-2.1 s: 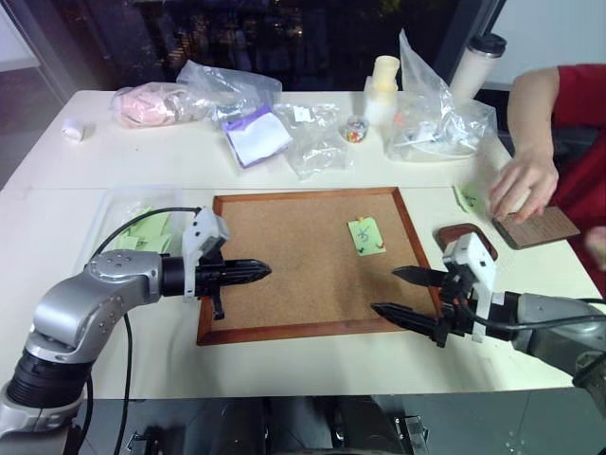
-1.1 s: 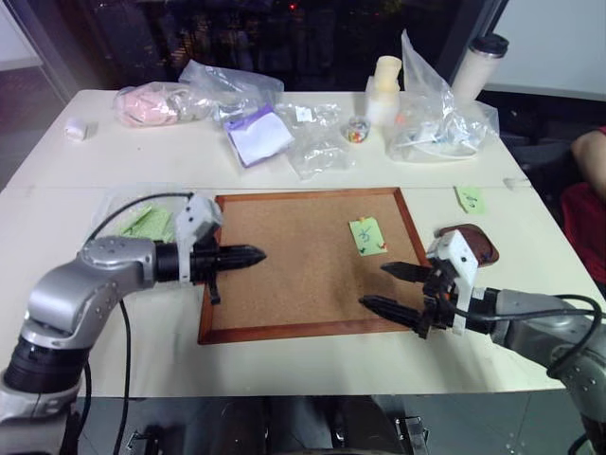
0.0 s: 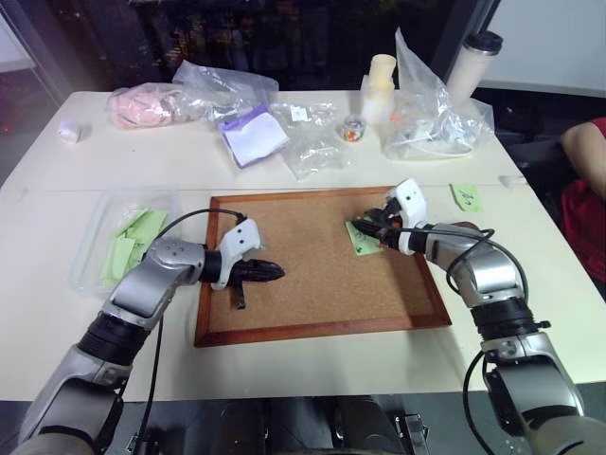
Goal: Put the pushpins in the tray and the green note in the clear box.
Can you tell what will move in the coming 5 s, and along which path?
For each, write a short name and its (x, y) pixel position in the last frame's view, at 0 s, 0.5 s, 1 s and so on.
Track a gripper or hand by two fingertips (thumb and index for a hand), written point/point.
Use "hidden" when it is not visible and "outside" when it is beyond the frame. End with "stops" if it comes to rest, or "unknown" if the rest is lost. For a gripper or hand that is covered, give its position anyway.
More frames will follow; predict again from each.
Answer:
yellow pushpin: hidden (357, 219) hidden hidden (461, 232) hidden hidden hidden hidden (454, 231) (455, 232)
right gripper: (351, 222)/(365, 212) (359, 212)/(363, 209) (395, 190)/(398, 187) (460, 234)/(468, 228) (436, 243)/(460, 230) (392, 248)/(422, 230) (369, 248)/(394, 233) (380, 240)/(384, 238) (405, 225)/(409, 223) (475, 234)/(479, 231) (461, 240)/(478, 234)
hand on the left: outside outside outside outside outside outside (599, 240)/(587, 243) (587, 250)/(568, 243) (587, 251)/(568, 245) (597, 262)/(574, 254) (604, 268)/(576, 259)

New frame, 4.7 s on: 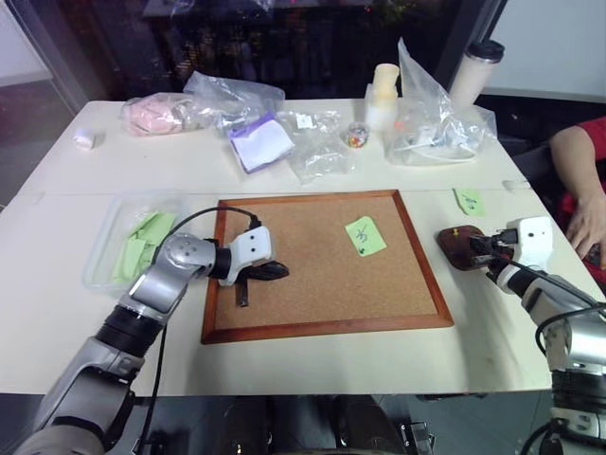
green pushpin: (363, 251) (363, 251) (364, 252) (364, 252) (361, 251) hidden hidden (362, 248) (361, 233) (361, 218) (360, 209)
green note: (365, 236) (365, 236) (367, 237) (366, 237) (363, 236) (363, 236) (363, 236) (364, 233) (365, 220) (367, 206) (371, 198)
left gripper: (290, 273)/(289, 270) (289, 273)/(288, 270) (289, 274)/(288, 271) (289, 274)/(288, 271) (287, 274)/(286, 271) (287, 274)/(286, 271) (287, 274)/(286, 271) (288, 274)/(287, 271) (287, 274)/(286, 271) (286, 274)/(285, 271) (317, 229)/(313, 230)
right gripper: (469, 240)/(472, 236) (456, 240)/(481, 233) (416, 226)/(447, 213) (373, 227)/(407, 210) (348, 258)/(380, 238) (351, 250)/(384, 228) (344, 255)/(375, 232) (337, 260)/(364, 239) (347, 240)/(363, 227) (356, 220)/(362, 215) (358, 210)/(361, 207)
hand on the left: (603, 266)/(578, 259) (604, 268)/(576, 260) (581, 242)/(564, 238) (560, 218)/(552, 217) (561, 221)/(552, 220) (560, 215)/(561, 223) (558, 207)/(562, 221) (579, 214)/(558, 220) (572, 223)/(558, 227) (566, 231)/(559, 233) (555, 218)/(550, 221)
hand on the right: outside outside outside (588, 268)/(593, 278) (580, 257)/(576, 253) (587, 242)/(569, 241) (589, 234)/(569, 240) (584, 237)/(571, 243) (580, 243)/(576, 252) (576, 248)/(580, 260) (576, 249)/(582, 260)

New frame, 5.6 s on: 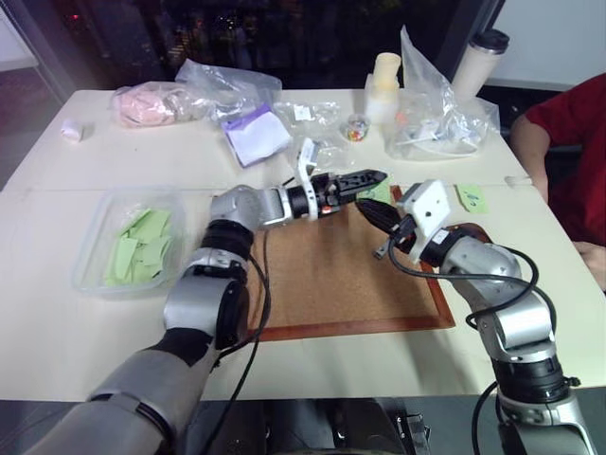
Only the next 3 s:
green note: (374, 191) (376, 193) (366, 207) (349, 211) (338, 231) (293, 185) (200, 138)
left gripper: (386, 175)/(377, 183) (387, 176)/(378, 183) (371, 186)/(368, 190) (365, 191)/(363, 191) (359, 219)/(358, 216) (309, 169)/(306, 166) (204, 120)/(201, 118)
right gripper: (355, 203)/(359, 199) (354, 205)/(358, 201) (365, 196)/(369, 192) (463, 215)/(466, 211) (465, 238)/(478, 233) (423, 224)/(446, 209) (357, 229)/(382, 197)
hand on the right: (574, 243)/(580, 254) (574, 243)/(581, 255) (576, 244)/(583, 256) (578, 244)/(583, 255) (575, 244)/(582, 255) (579, 243)/(585, 254) (586, 244)/(592, 255)

